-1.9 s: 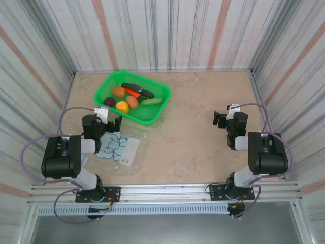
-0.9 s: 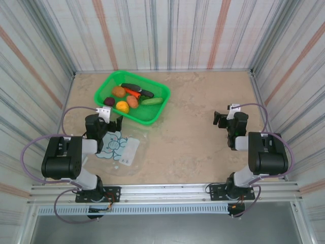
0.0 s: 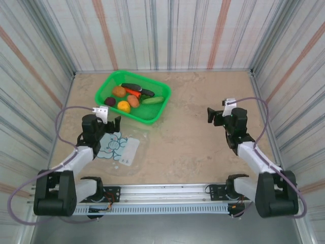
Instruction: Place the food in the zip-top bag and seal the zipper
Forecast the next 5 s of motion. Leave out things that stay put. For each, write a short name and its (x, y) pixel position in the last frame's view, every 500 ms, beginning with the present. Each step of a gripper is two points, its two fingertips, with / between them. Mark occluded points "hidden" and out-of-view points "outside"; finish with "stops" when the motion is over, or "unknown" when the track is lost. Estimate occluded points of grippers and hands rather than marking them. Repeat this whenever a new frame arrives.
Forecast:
clear zip-top bag with blue print: (117, 146) (117, 146) (117, 146) (117, 146) (117, 146) (117, 146) (117, 146) (154, 147) (184, 148) (186, 148) (187, 148)
robot's left gripper: (103, 114)/(120, 117) (106, 106)/(125, 108) (108, 126)/(122, 118) (102, 128)/(117, 123) (101, 127)/(117, 124) (101, 128)/(117, 125) (101, 128)/(117, 125) (103, 127)/(119, 125) stops
robot's right gripper: (208, 108)/(226, 107) (186, 110)/(203, 104) (165, 135)/(176, 135) (146, 142)/(150, 143) (145, 144)/(149, 145) (147, 144)/(151, 144) (147, 146)/(148, 146) (180, 138)/(180, 138) (214, 130)/(218, 131) (169, 142)/(177, 138) (158, 149)/(165, 146)

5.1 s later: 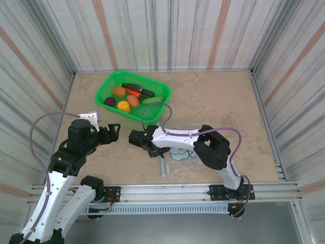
clear zip-top bag with blue print: (187, 148) (189, 143) (190, 139) (192, 135) (194, 130) (193, 127) (191, 124) (190, 121) (191, 115) (196, 115) (199, 117)
robot's left gripper: (104, 128)/(119, 126) (103, 128)/(119, 125) (126, 128)/(138, 127) (168, 118)/(172, 118) (187, 124)/(188, 123) (176, 129)/(189, 126) (167, 127)/(181, 124) (171, 118)/(184, 115) (174, 110)/(187, 108) (146, 96)/(157, 91) (123, 96)/(136, 90)
robot's right gripper: (160, 150)/(166, 147) (167, 146)/(167, 146) (183, 129)/(183, 129) (186, 124)/(186, 124) (186, 123)/(186, 123) (190, 119)/(190, 119) (193, 114)/(194, 114) (191, 109)/(192, 109) (192, 106)/(193, 106) (196, 106)/(197, 106) (197, 109)/(197, 109)

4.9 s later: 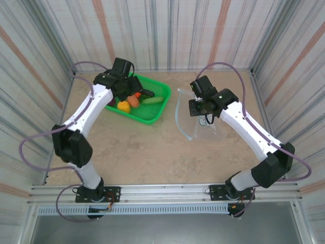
green plastic basket: (133, 97) (132, 98) (130, 101) (128, 108) (127, 111) stops
yellow-orange round fruit: (124, 106) (124, 108) (123, 113) (125, 118) (142, 113) (172, 110) (185, 115) (205, 134) (206, 134) (210, 134) (212, 134)
reddish-orange potato: (133, 101) (133, 102) (132, 105) (129, 111) (128, 115) (127, 115) hidden hidden (127, 115) stops
purple onion: (110, 102) (109, 103) (107, 108) (104, 118) (104, 123) hidden hidden hidden (104, 123) stops
light green cucumber: (153, 100) (152, 101) (150, 103) (148, 108) (147, 110) (147, 110) hidden hidden (147, 110) stops
orange carrot: (133, 93) (132, 93) (129, 97) (126, 104) hidden hidden (123, 108) (123, 108) (123, 108) (123, 108) hidden
dark eggplant: (138, 89) (137, 90) (134, 93) (131, 100) hidden hidden (129, 103) (129, 103) hidden (129, 103) (129, 103)
robot's left gripper: (128, 95)/(140, 87) (116, 101)/(129, 98) (117, 113)/(129, 111) (119, 127)/(128, 123) (128, 113)/(138, 111) (167, 107)/(176, 106) (179, 114)/(191, 111) (177, 112)/(192, 110) (154, 102)/(168, 100) (116, 116)/(128, 107) (121, 120)/(131, 112)

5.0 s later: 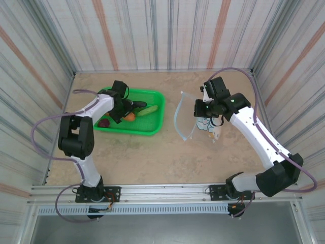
reddish-orange potato: (127, 115) (126, 116) (124, 114) (158, 103) (186, 113) (198, 131) (199, 132) (199, 132) (199, 132) (201, 132) (203, 132)
robot's left gripper: (121, 120)/(131, 112) (123, 121)/(130, 115) (123, 115)/(131, 110) (161, 102)/(170, 100) (184, 116)/(194, 115) (182, 114)/(195, 112) (164, 103)/(175, 100) (110, 109)/(119, 95) (104, 115)/(108, 100) (105, 116)/(107, 103) (107, 115)/(108, 105)

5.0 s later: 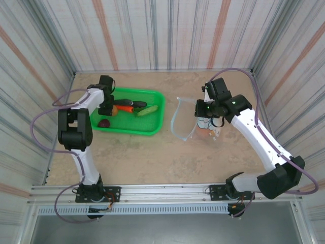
brown potato: (111, 110) (112, 106) (116, 103) (150, 102) (180, 109) (187, 118) (190, 127) (191, 131) stops
purple onion: (104, 123) (104, 123) (104, 123) (104, 123) hidden hidden (104, 123) (104, 123) (104, 123) (104, 123) (118, 120)
robot's left gripper: (107, 115)/(108, 105) (107, 111)/(108, 103) (111, 107)/(114, 98) (149, 102)/(155, 96) (177, 108)/(184, 104) (182, 116)/(195, 110) (165, 101)/(176, 96) (117, 105)/(131, 99) (98, 122)/(114, 119) (97, 126)/(110, 124) (98, 126)/(108, 124)

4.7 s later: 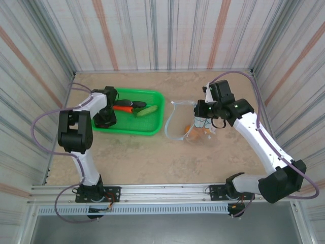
purple onion: (104, 123) (127, 118) (151, 112) (174, 108) (185, 117) (193, 127) (196, 127) (200, 127) stops
robot's left gripper: (98, 128)/(109, 126) (98, 123)/(107, 120) (120, 108)/(130, 106) (171, 113)/(178, 114) (179, 117)/(188, 117) (180, 110)/(192, 111) (155, 102)/(166, 103) (145, 108)/(156, 110) (145, 109)/(155, 112) (144, 113)/(151, 116) (144, 108)/(152, 110)

